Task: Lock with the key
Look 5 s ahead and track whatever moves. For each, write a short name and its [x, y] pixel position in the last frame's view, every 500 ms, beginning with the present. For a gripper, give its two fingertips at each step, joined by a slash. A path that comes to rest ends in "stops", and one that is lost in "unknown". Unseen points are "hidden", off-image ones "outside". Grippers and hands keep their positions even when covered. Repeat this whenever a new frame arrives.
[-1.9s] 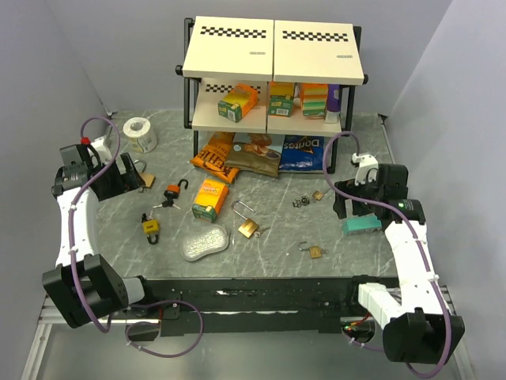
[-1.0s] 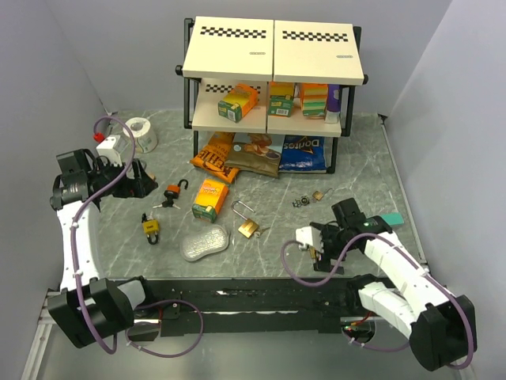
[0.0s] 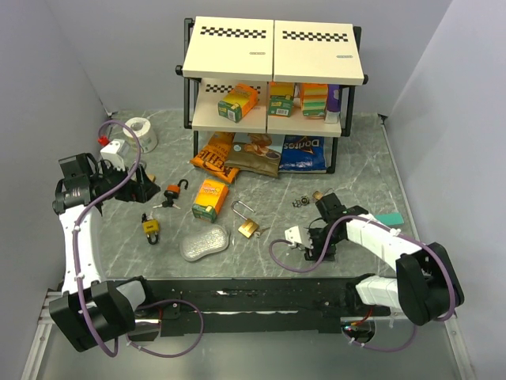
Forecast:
small brass padlock: hidden hidden [287, 231] [281, 243] [280, 242] [275, 229] [275, 215] stops
small silver key: hidden hidden hidden hidden hidden [285, 226] [288, 216] [290, 211] hidden hidden hidden
robot's left gripper: [137, 183]/[159, 188] [145, 181]/[164, 191] [216, 205]/[216, 233] [265, 226]/[260, 245] [274, 233]/[272, 243] [268, 233]/[268, 233] [264, 213]/[264, 213] [267, 211]/[267, 211] [268, 211]/[268, 211] [267, 209]/[268, 218] [266, 217]/[266, 217]
robot's right gripper: [315, 261]/[312, 247] [306, 249]/[305, 240] [292, 239]/[291, 230] [288, 251]/[286, 243] [285, 251]/[283, 242] [286, 245]/[283, 224] [289, 230]/[289, 199] [281, 228]/[279, 206] [277, 225]/[275, 212] [275, 219]/[274, 216] [275, 221]/[275, 217]

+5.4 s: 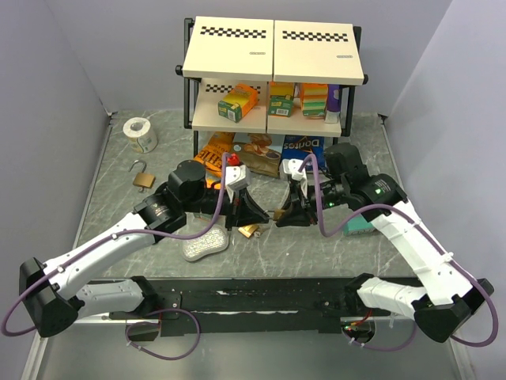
small brass padlock: [277, 214] [276, 219] [272, 216] [268, 213] [267, 210] [264, 213] [262, 216] [263, 217] [261, 211] [255, 203] [254, 205]
robot's left gripper: [270, 219]/[270, 219] [270, 225]/[270, 225] [270, 230]/[270, 230] [255, 205]/[255, 212] [258, 205]/[258, 210] [252, 212]/[252, 212] [253, 217]/[253, 217] [254, 217]/[254, 217] [251, 210]/[251, 210] [247, 203]/[247, 203] [247, 206]/[247, 206]
robot's right gripper: [275, 223]/[275, 220] [274, 229]/[273, 226] [271, 233]/[271, 230] [265, 220]/[265, 216] [263, 219]/[263, 215] [275, 217]/[275, 203] [277, 223]/[276, 212] [274, 223]/[273, 217] [286, 218]/[286, 218] [315, 215]/[315, 215] [329, 214]/[329, 214]

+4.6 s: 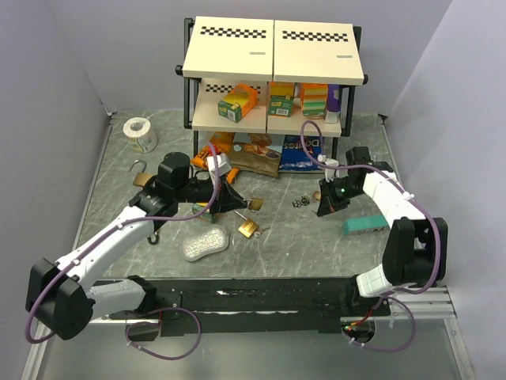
small brass padlock: [255, 204] [254, 206] [255, 208] [256, 210] [261, 213] [272, 213] [277, 212] [277, 211] hidden hidden hidden
robot's left gripper: [247, 204]/[247, 204] [247, 206]/[247, 206] [247, 206]/[247, 206] [248, 208]/[248, 208] [253, 214]/[253, 214] [265, 211]/[265, 211] [272, 211]/[272, 211] [272, 211]/[272, 211] [268, 208]/[273, 210] [249, 193]/[256, 200] [243, 193]/[251, 200]
robot's right gripper: [319, 214]/[319, 214] [332, 213]/[332, 213] [345, 210]/[345, 210] [369, 194]/[369, 194] [370, 190]/[377, 191] [355, 178]/[377, 173] [281, 224]/[289, 196] [275, 223]/[280, 201] [280, 215]/[284, 203] [340, 204]/[349, 200] [351, 198]/[360, 197]

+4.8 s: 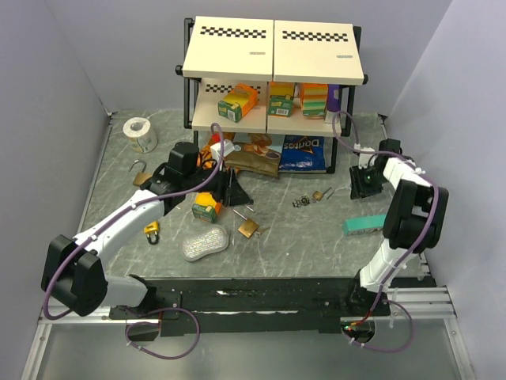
long-shackle brass padlock: [320, 195] [320, 195] [320, 195] [320, 195] [320, 195] [320, 197] [319, 200] [319, 204] stops
robot's left gripper: [244, 194]/[253, 201] [241, 192]/[250, 199] [236, 187]/[245, 193] [222, 176]/[233, 181] [222, 177]/[233, 182] [221, 178]/[232, 182] [220, 178]/[231, 182] [219, 179]/[231, 183] [219, 179]/[230, 183] stops
robot's right gripper: [352, 198]/[361, 196] [349, 198]/[362, 197] [345, 193]/[363, 194] [317, 194]/[334, 198] [312, 194]/[327, 199] [314, 195]/[324, 199] [315, 200]/[323, 203] [312, 209]/[325, 210] [311, 207]/[322, 209] [313, 209]/[320, 209] [320, 205]/[320, 205]

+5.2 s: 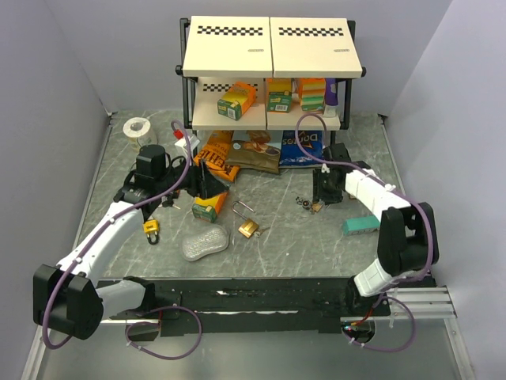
long-shackle brass padlock: [317, 206] [317, 207] [317, 207] [316, 208] [315, 210] [307, 196] [287, 194] [270, 207] [262, 215] [263, 218] [266, 213]
key with dark keychain charm: [304, 203] [303, 204] [302, 204] [302, 205] [303, 207] [306, 204] [295, 210] [283, 224] [277, 232] [276, 235] [272, 227]
robot's left gripper: [218, 182]/[228, 188] [217, 184]/[228, 190] [217, 186]/[228, 192] [217, 186]/[228, 191] [216, 184]/[227, 190] [217, 179]/[228, 195] [233, 181]/[232, 211] [255, 192]/[253, 211] [260, 202]/[257, 216] [258, 212]/[257, 218] [253, 211]/[253, 211]
robot's right gripper: [314, 202]/[326, 203] [313, 204]/[325, 206] [310, 203]/[325, 206] [311, 206]/[324, 208] [314, 207]/[320, 208] [304, 190]/[310, 188] [290, 196]/[291, 190] [274, 221]/[273, 213] [270, 227]/[268, 220] [269, 230]/[267, 222] [270, 226]/[269, 201]

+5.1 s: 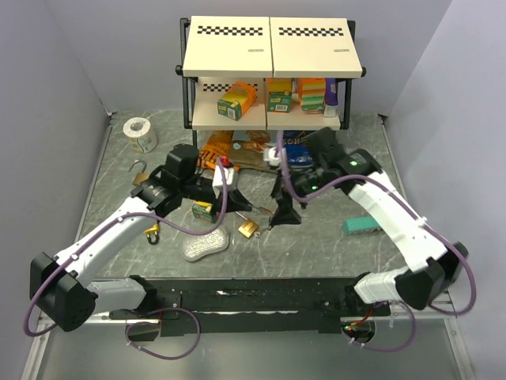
long-shackle brass padlock: [266, 211] [265, 202] [265, 192] [264, 192] [265, 194] [264, 195] [261, 192] [261, 194] [262, 197] [262, 199] [258, 194]
key with dark keychain charm: [271, 225] hidden hidden [277, 207] [277, 209] [276, 210] [271, 204] [275, 208] [273, 209] [267, 213] [276, 212]
robot's left gripper: [252, 208]/[252, 208] [249, 197]/[249, 197] [252, 190]/[252, 190] [252, 188]/[252, 188] [256, 193]/[256, 193] [261, 195]/[261, 195] [250, 188]/[250, 188] stops
robot's right gripper: [271, 223]/[271, 197] [280, 212]/[283, 185] [267, 206]/[267, 190] [262, 200]/[262, 196] [262, 204]/[262, 200] [264, 206]/[264, 203] [277, 200]/[279, 185] [280, 203]/[281, 190] [272, 202]/[272, 198] [271, 204]/[271, 202] [276, 202]/[276, 202]

